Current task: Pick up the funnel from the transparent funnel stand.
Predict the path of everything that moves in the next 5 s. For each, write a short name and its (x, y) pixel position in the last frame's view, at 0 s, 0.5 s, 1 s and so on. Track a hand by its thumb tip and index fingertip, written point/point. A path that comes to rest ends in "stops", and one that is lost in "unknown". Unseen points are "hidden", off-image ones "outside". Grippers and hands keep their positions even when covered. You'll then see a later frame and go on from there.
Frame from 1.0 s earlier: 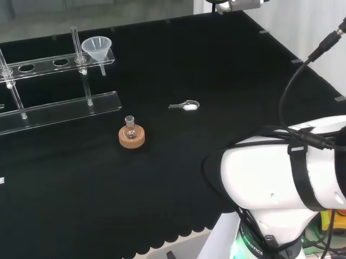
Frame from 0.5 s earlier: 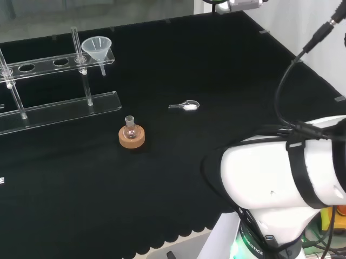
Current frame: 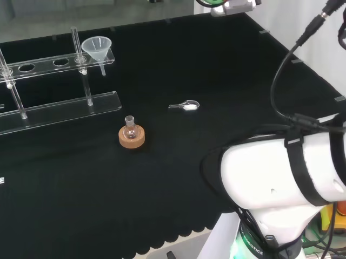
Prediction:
robot hand: (152, 1)/(176, 0) (137, 2)/(162, 0) (120, 3)/(146, 0) (103, 4)/(129, 0) (87, 10)/(115, 1) (74, 22)/(104, 6) (72, 34)/(99, 15) (75, 44)/(101, 24) (77, 51)/(103, 31) (79, 54)/(104, 34) (81, 57)/(105, 37)

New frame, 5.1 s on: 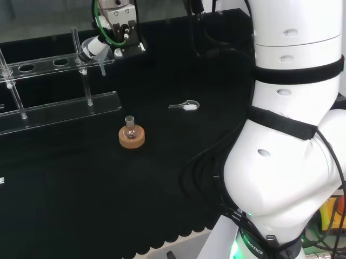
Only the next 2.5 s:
translucent plastic funnel: (97, 51) (97, 51) (97, 50) (98, 48) (98, 43) (97, 33)
robot hand: (81, 57)/(105, 38) (82, 59)/(105, 40) (85, 60)/(104, 43) (85, 58)/(105, 41) (85, 49)/(105, 35) (87, 37)/(106, 24)

